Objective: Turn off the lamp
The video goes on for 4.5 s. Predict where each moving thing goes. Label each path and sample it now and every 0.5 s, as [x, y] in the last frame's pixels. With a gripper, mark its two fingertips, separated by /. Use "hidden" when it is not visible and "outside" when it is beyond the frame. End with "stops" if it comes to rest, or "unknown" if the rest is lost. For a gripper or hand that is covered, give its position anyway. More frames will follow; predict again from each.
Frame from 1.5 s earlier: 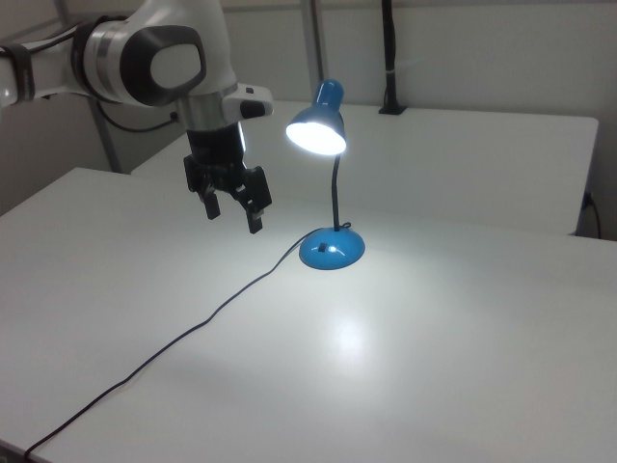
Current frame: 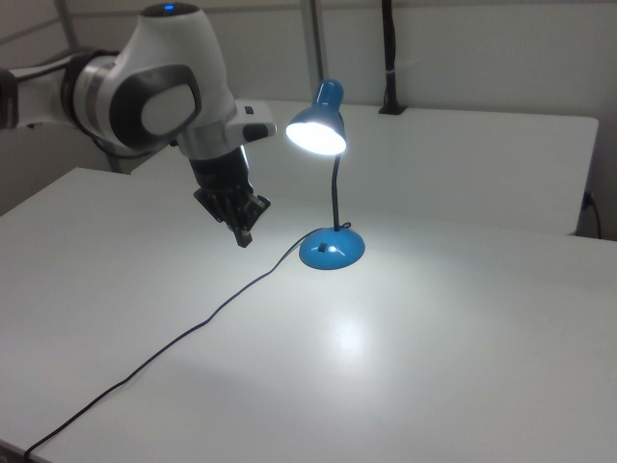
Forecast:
gripper: [248, 244]/[248, 244] [302, 257]/[301, 256] [320, 245]/[319, 245] [322, 252]/[322, 252] [317, 251]/[317, 251] [317, 251]/[317, 251] [317, 253]/[317, 253] [303, 257]/[302, 257] [247, 235]/[237, 232] [233, 232]/[192, 220]

